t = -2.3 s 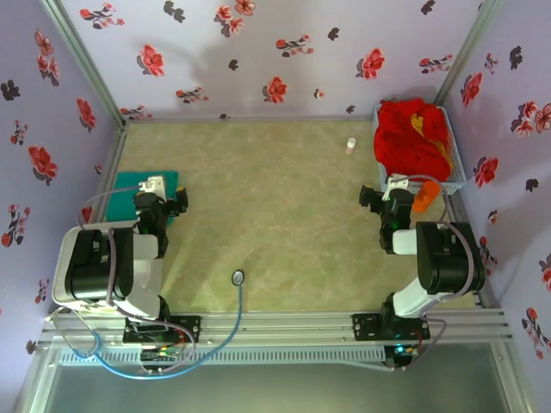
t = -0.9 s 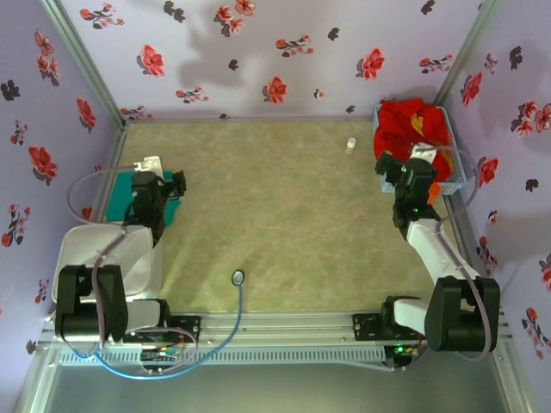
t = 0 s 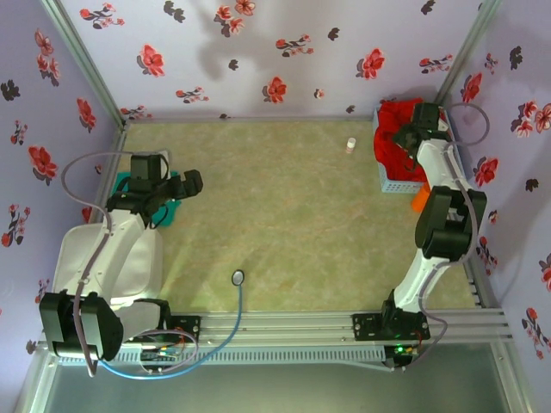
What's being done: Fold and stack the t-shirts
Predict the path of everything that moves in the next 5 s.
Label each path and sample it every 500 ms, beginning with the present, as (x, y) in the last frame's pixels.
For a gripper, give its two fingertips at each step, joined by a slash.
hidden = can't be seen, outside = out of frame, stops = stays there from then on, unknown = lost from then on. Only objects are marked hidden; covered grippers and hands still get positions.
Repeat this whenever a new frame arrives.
red t-shirt: (408, 141) (407, 142) (407, 142) (404, 145) (402, 148) (357, 175) (319, 200) (294, 222) (283, 229) stops
crumpled red garment: (413, 138) (413, 138) (413, 138) (413, 138) (413, 138) (403, 140) (392, 144) (383, 148) stops
mustard yellow t-shirt: hidden hidden (421, 146) hidden hidden hidden (410, 150) (405, 150) stops
orange bottle: (425, 196) hidden hidden hidden (425, 196) hidden hidden (395, 220) stops
robot's left gripper: (165, 186)/(195, 179) (172, 204)/(202, 196) (173, 212)/(202, 203) (174, 212)/(202, 203) (177, 205)/(205, 196) (181, 199)/(207, 190) (181, 200)/(207, 190) (182, 200)/(207, 191) (190, 215)/(211, 208) (208, 254)/(226, 247) (216, 258)/(227, 253)
robot's right gripper: (402, 140)/(421, 157) (383, 144)/(398, 156) (386, 148)/(386, 148) (400, 136)/(400, 136) (386, 125)/(386, 125) (334, 133)/(334, 133) (260, 182)/(260, 182) (250, 199)/(256, 192) (277, 182)/(306, 174) (328, 201)/(348, 205) (336, 208)/(355, 214)

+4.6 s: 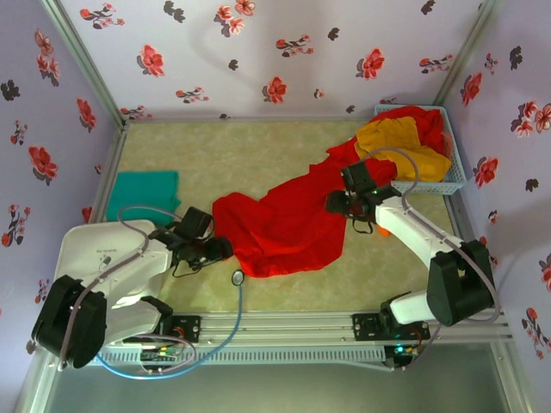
red t-shirt: (283, 229) (285, 228) (277, 222) (265, 222) (254, 224) (256, 222) (265, 215) (272, 207) (276, 197) (277, 189) (274, 187)
robot's left gripper: (211, 259)/(229, 252) (222, 252)/(224, 251) (194, 219)/(194, 219) (169, 224)/(169, 224) (160, 226)/(160, 226) (167, 231)/(167, 231) (175, 200)/(175, 200) (182, 172)/(182, 172) (182, 168)/(182, 168) (181, 145)/(181, 145) (187, 150)/(202, 149)
robot's right gripper: (332, 205)/(352, 209) (340, 207)/(359, 213) (360, 193)/(378, 203) (360, 184)/(378, 195) (338, 189)/(355, 199) (324, 191)/(324, 191) (366, 172)/(366, 172) (377, 178)/(377, 178) (391, 153)/(391, 153) (387, 167)/(387, 167) (362, 178)/(371, 185)

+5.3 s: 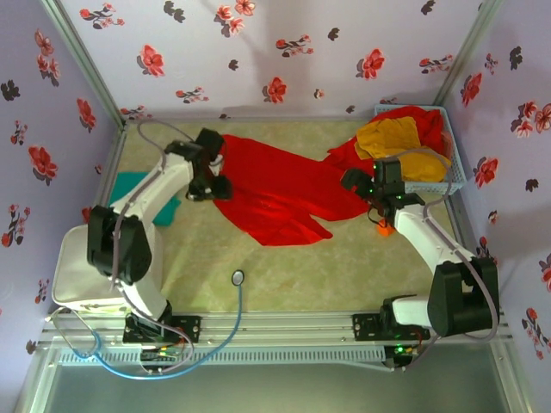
red t-shirt: (275, 188) (273, 190) (271, 192) (267, 195) (259, 203) stops
robot's left gripper: (210, 199)/(225, 198) (239, 230)/(251, 228) (250, 228)/(250, 228) (215, 231)/(215, 231) (206, 229)/(217, 228) (236, 245)/(247, 245) (245, 245)/(245, 245) (235, 246)/(243, 246) (240, 244)/(247, 244) (242, 247)/(242, 247) (240, 244)/(240, 244)
robot's right gripper: (349, 179)/(373, 193) (341, 183)/(366, 197) (344, 182)/(369, 195) (346, 183)/(371, 196) (346, 186)/(371, 199) (344, 190)/(368, 203) stops

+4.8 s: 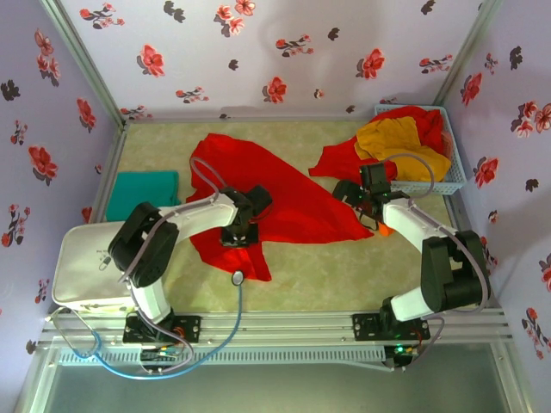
red t-shirt: (257, 205) (257, 205) (254, 208) (253, 213) (252, 215) (252, 215) (253, 217) (248, 229) (244, 237) stops
robot's left gripper: (242, 245)/(242, 245) (239, 255)/(239, 255) (213, 280)/(213, 280) (178, 283)/(200, 277) (185, 222)/(207, 215) (203, 216)/(220, 211) (210, 220)/(226, 216) (208, 219)/(224, 215) (209, 211)/(225, 208) (237, 177)/(253, 175) (254, 191)/(269, 193)
robot's right gripper: (341, 192)/(365, 204) (340, 191)/(364, 204) (340, 187)/(366, 198) (333, 187)/(358, 197) (316, 184)/(338, 191) (297, 181)/(308, 183) (298, 188)/(298, 188) (264, 225)/(264, 225) (259, 239)/(277, 225) (290, 213)/(315, 208) (297, 231)/(321, 229)

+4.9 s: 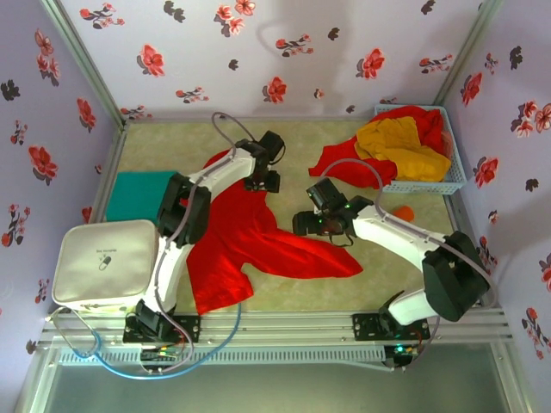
red t-shirt: (244, 237) (244, 237) (244, 240) (244, 242) (244, 243) (245, 241) (248, 238) (253, 234) (259, 229) (252, 235) (247, 237)
robot's left gripper: (255, 188)/(271, 189) (256, 187)/(257, 187) (236, 180)/(236, 180) (206, 226)/(214, 223) (199, 223)/(211, 216) (194, 227)/(208, 220) (193, 243)/(205, 238) (194, 241)/(202, 238) stops
robot's right gripper: (300, 226)/(324, 226) (295, 240)/(306, 236) (299, 237)/(299, 237) (297, 262)/(297, 261) (280, 232)/(299, 226) (264, 233)/(273, 229) (270, 230)/(270, 230) (295, 198)/(295, 198) (308, 186)/(308, 186) (285, 233)/(285, 233) (249, 245)/(249, 245)

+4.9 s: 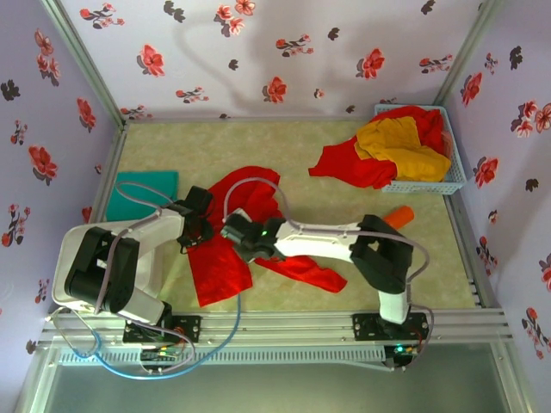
red t-shirt: (246, 237) (248, 237) (249, 237) (249, 237) (249, 237) (257, 234) (269, 224) stops
robot's left gripper: (195, 240)/(203, 236) (195, 240)/(203, 236) (195, 239)/(203, 236) (196, 240)/(204, 236) (196, 240)/(203, 237) (196, 240)/(203, 237) (196, 240)/(202, 238) (189, 248)/(196, 245) (187, 233)/(203, 227) (211, 189)/(227, 188) (229, 182)/(238, 181)
robot's right gripper: (250, 241)/(250, 241) (249, 244)/(263, 233) (276, 203)/(298, 198) (276, 204)/(291, 206) (278, 204)/(278, 204) (293, 186)/(294, 186) (314, 144)/(314, 144) (337, 121)/(342, 120) (325, 166)/(354, 160) (322, 219)/(348, 221) (326, 235)/(350, 240)

